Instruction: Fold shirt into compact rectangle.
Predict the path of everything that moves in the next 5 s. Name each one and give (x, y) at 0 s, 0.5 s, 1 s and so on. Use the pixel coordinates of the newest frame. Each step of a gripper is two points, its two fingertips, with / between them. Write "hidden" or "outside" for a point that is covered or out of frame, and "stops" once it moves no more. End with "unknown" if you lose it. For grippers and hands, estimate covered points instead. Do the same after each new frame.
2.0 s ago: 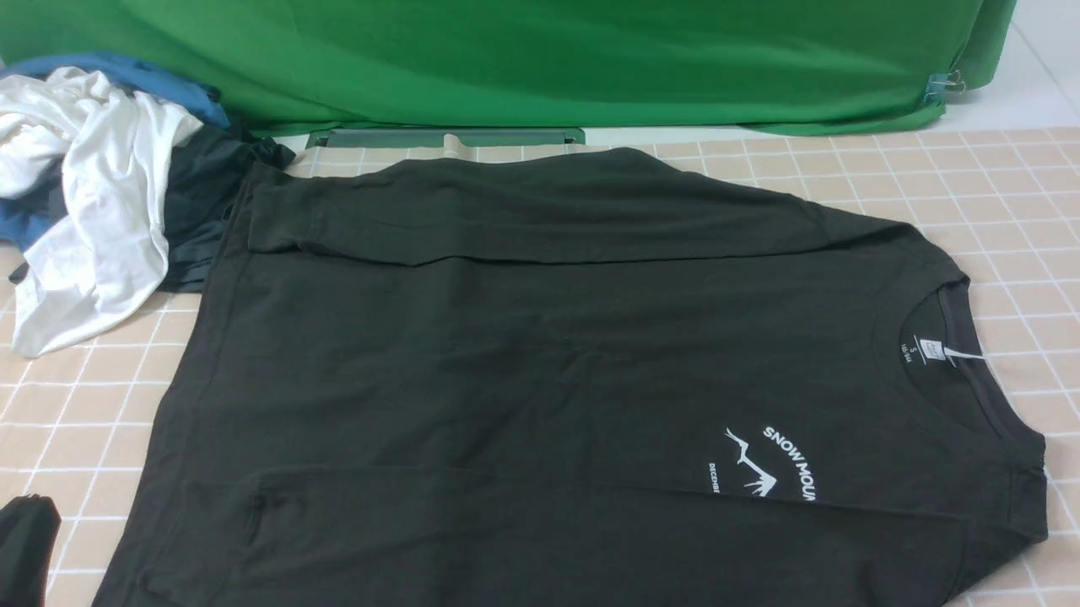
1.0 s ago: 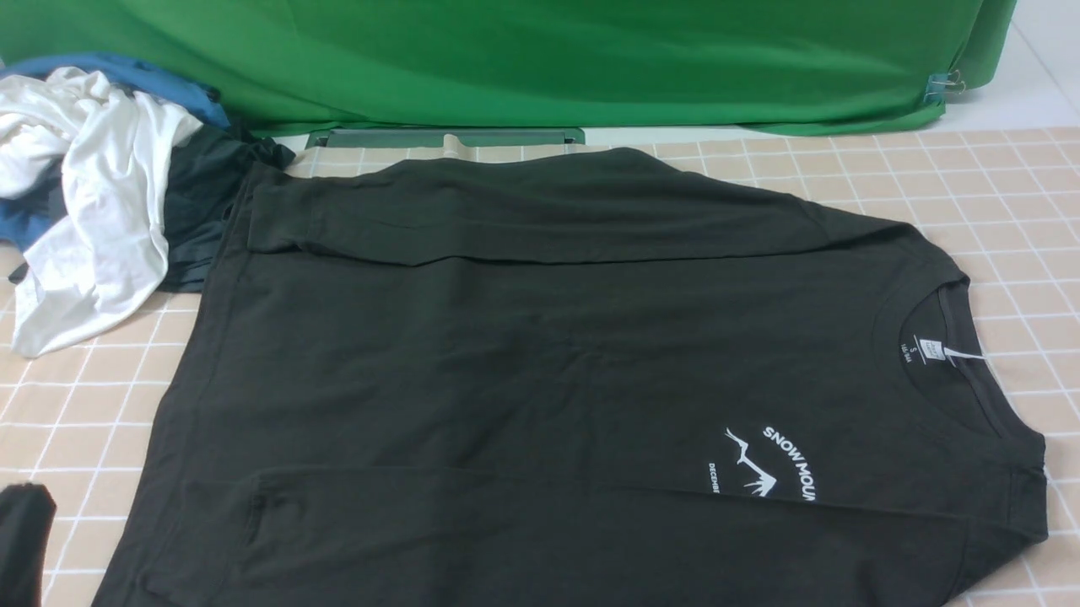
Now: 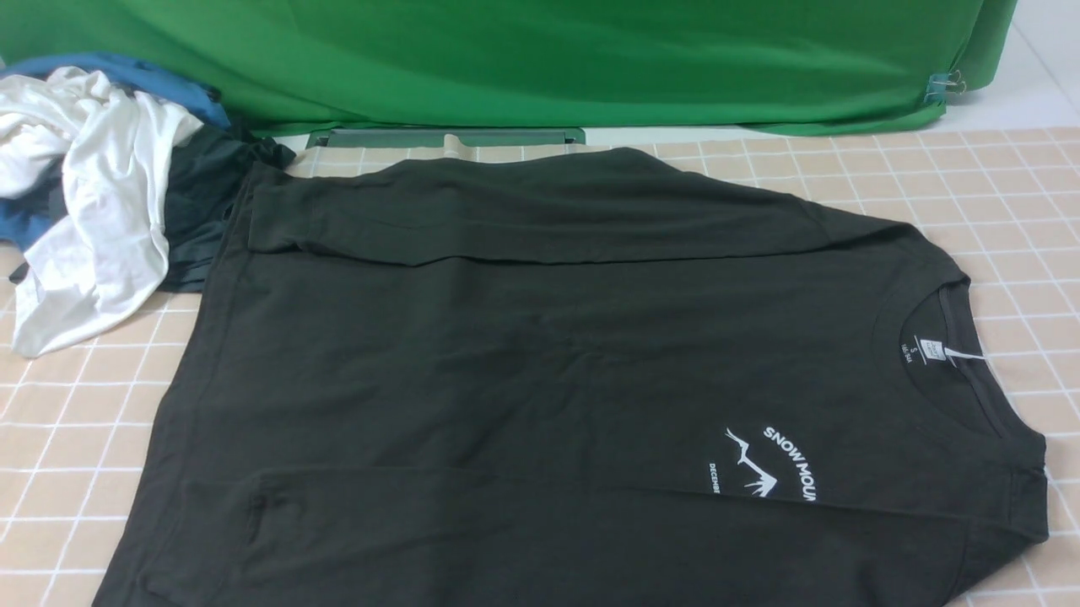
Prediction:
robot's left gripper: outside (155, 566)/(158, 566) (149, 550)/(175, 551) (146, 569)/(219, 571) (168, 540)/(181, 540) (154, 313)/(167, 313) (190, 269)/(201, 271) (179, 292)/(228, 298) (223, 219)/(276, 211) (254, 239)/(302, 232) (278, 231)/(284, 231)
robot's right gripper: outside outside (1009, 396)/(1014, 393) (986, 354)/(991, 352) (985, 351)/(991, 348) (984, 321)/(991, 318) stops

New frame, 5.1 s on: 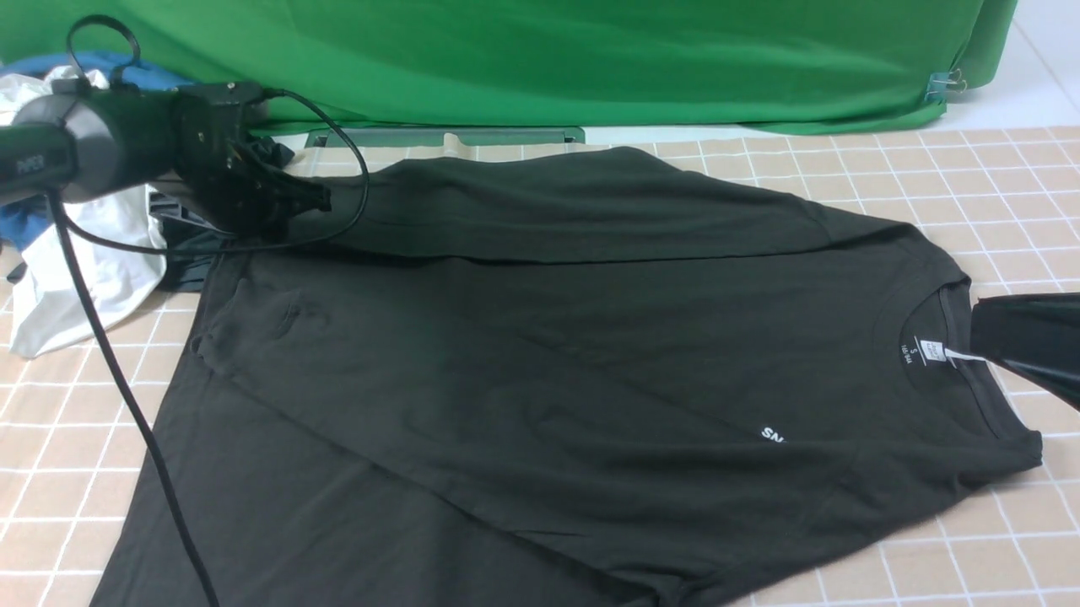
robot's left gripper: (277, 228)/(280, 228) (232, 188)/(237, 188) (190, 246)/(195, 246) (190, 421)/(195, 420) (140, 489)/(188, 486) outside outside outside (47, 599)/(51, 599) outside outside
robot's right gripper: (982, 326)/(992, 322) (982, 326)/(992, 322) (981, 327)/(993, 322) (980, 327)/(993, 322) (979, 327)/(992, 322) (931, 348)/(944, 343) (916, 352)/(929, 347) (918, 362)/(934, 355) (878, 465)/(902, 453) (804, 552)/(872, 520) (789, 525)/(853, 489)

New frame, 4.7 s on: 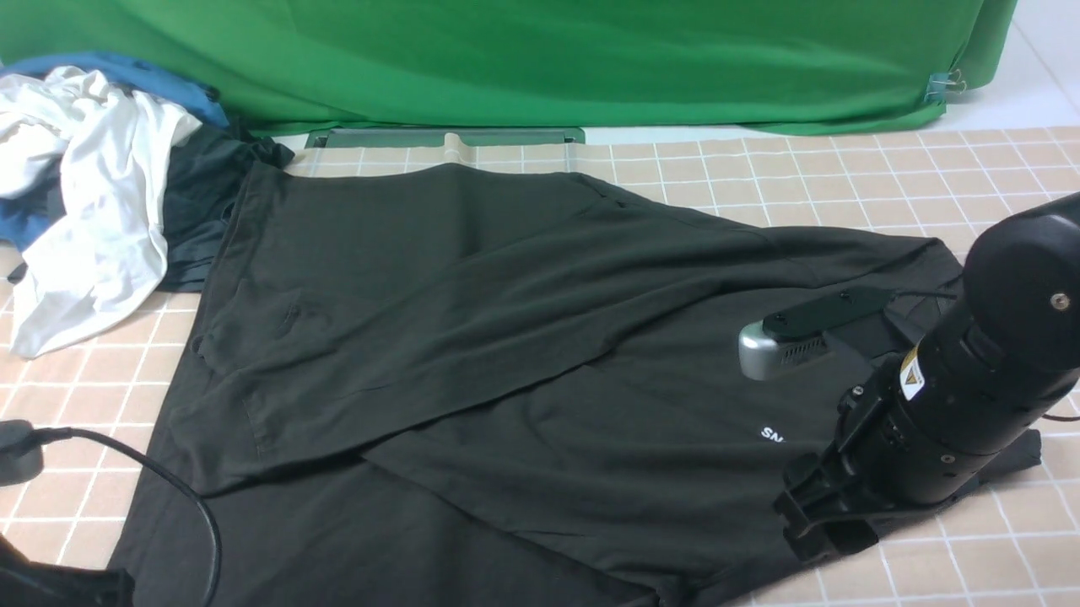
black long-sleeve shirt: (532, 395) (532, 395) (532, 395) (532, 395) (530, 395) (528, 393) (528, 392) (540, 349) (554, 288) (548, 272) (548, 270)
robot's left gripper: outside outside outside outside (61, 582)/(64, 581) (57, 577)/(61, 576) (70, 567)/(74, 566) (64, 374)/(67, 373) (165, 198)/(167, 197) (204, 179)/(206, 177) (224, 163)/(226, 162)
robot's right gripper: (798, 546)/(865, 513) (785, 519)/(848, 481) (775, 504)/(836, 465) (774, 502)/(834, 462) (815, 524)/(874, 478) (788, 554)/(851, 509) (796, 529)/(813, 518) (863, 439)/(871, 433) (822, 243)/(830, 240) (755, 187)/(795, 173) (618, 271)/(621, 270)

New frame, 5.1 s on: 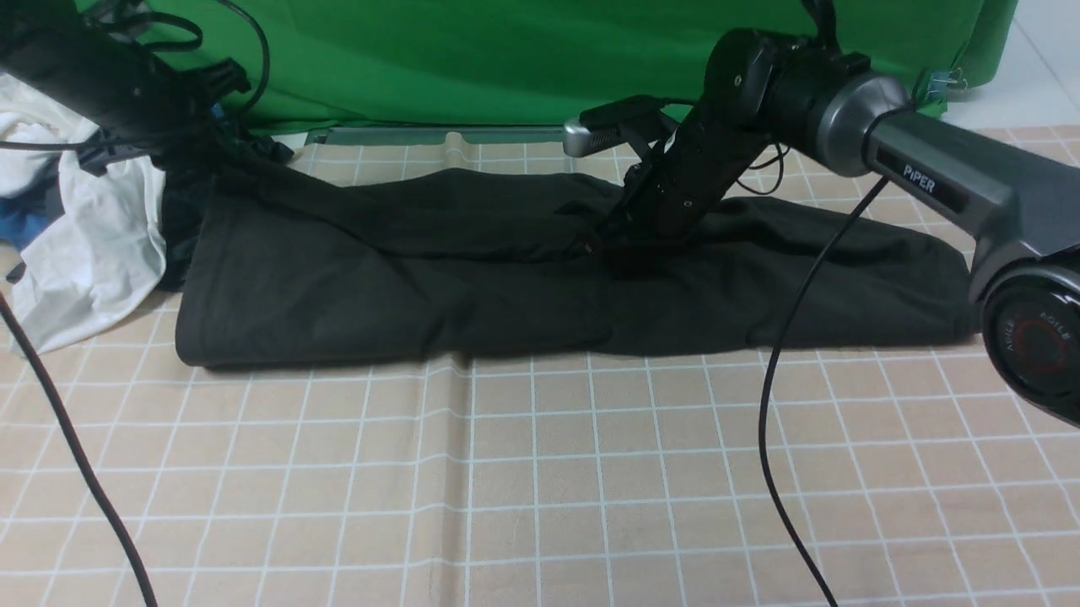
robot's left gripper: (235, 163)/(237, 162) (220, 151)/(222, 150) (199, 136)/(242, 119) (397, 213)/(399, 212) (414, 184)/(416, 184) (422, 161)/(424, 161) (388, 215)/(390, 215) (355, 106)/(358, 106) (297, 224)/(299, 225) (299, 336)/(301, 336) (301, 340)/(303, 340)
robot's right gripper: (611, 269)/(614, 268) (624, 179)/(627, 178) (648, 160)/(652, 159) (660, 116)/(664, 115) (663, 130)/(667, 129) (666, 148)/(671, 146) (665, 147)/(671, 145) (678, 139)/(685, 137) (941, 222)/(952, 220) (948, 285)/(1003, 289) (1006, 303)/(1012, 303)

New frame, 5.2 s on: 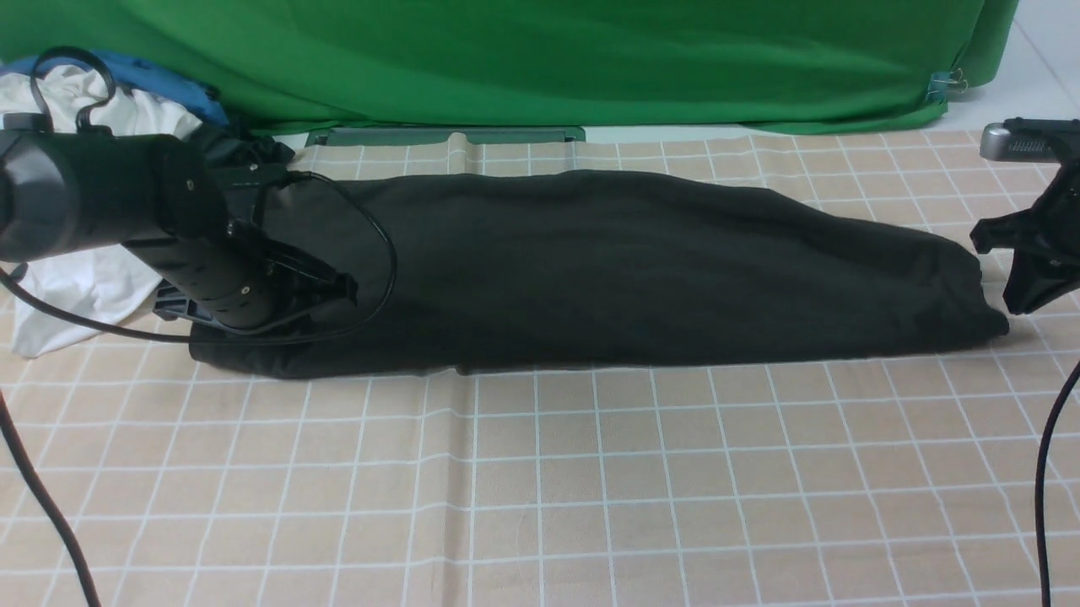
black long-sleeve shirt: (567, 275) (567, 275) (572, 274) (609, 268) (615, 261) (515, 261) (501, 267) (498, 272) (498, 273) (496, 273) (488, 273)
robot's left gripper: (301, 340)/(303, 339) (258, 241)/(261, 241) (221, 200)/(224, 200) (218, 200)/(221, 200) (203, 183)/(206, 183) (207, 189)/(209, 189) (208, 189)/(211, 189) (210, 195)/(213, 195) (269, 214)/(272, 214) (350, 267)/(352, 267) (289, 220)/(291, 219)
robot's right gripper: (1014, 306)/(1024, 306) (934, 253)/(1014, 251) (915, 291)/(957, 291) (1033, 220)/(1047, 220) (842, 91)/(854, 93) (465, 97)/(478, 99) (354, 187)/(367, 189) (325, 227)/(377, 233) (633, 116)/(638, 115) (724, 147)/(728, 146) (724, 148)/(728, 147)

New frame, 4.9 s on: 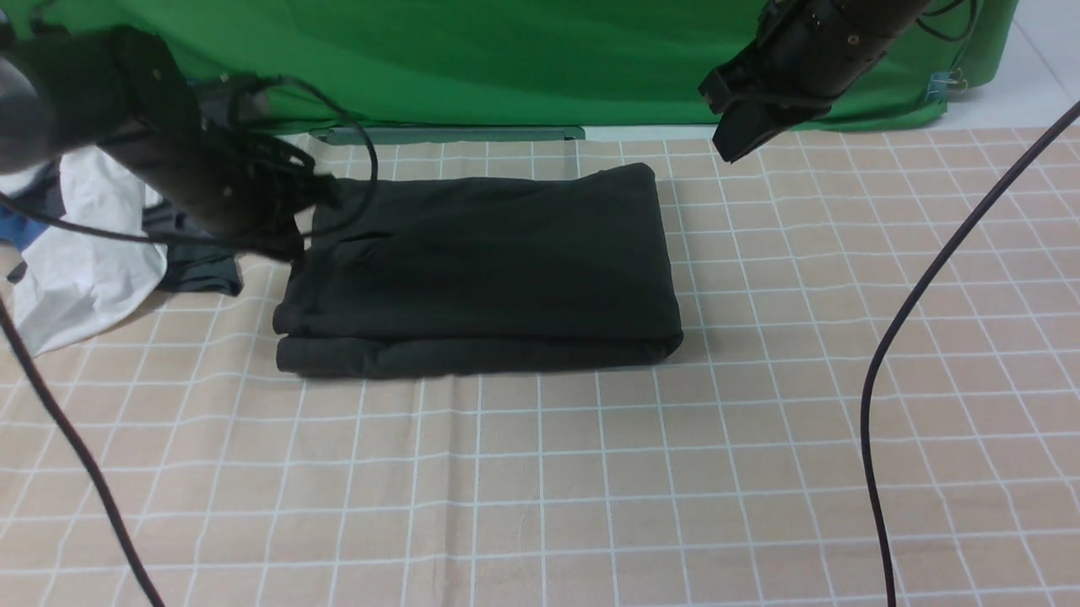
black long-sleeve shirt: (488, 273) (488, 273) (488, 273) (545, 301) (602, 329) (624, 341) (624, 342) (622, 347) (615, 354) (582, 379) (548, 405)
robot's left gripper: (296, 250)/(298, 250) (284, 233)/(294, 232) (235, 326)/(246, 324) (194, 364)/(206, 363) (196, 365)/(208, 363) (212, 362)/(223, 360) (372, 424)/(404, 425) (407, 420)/(465, 417) (419, 441)/(425, 441) (331, 511)/(351, 513) (266, 406)/(277, 407)
robot's right gripper: (724, 148)/(728, 147) (724, 147)/(728, 146) (703, 247)/(739, 240) (631, 335)/(675, 329) (746, 361)/(758, 357) (800, 404)/(848, 383) (913, 306)/(919, 303) (990, 246)/(995, 244) (989, 242)/(994, 240) (987, 237)/(993, 234) outside

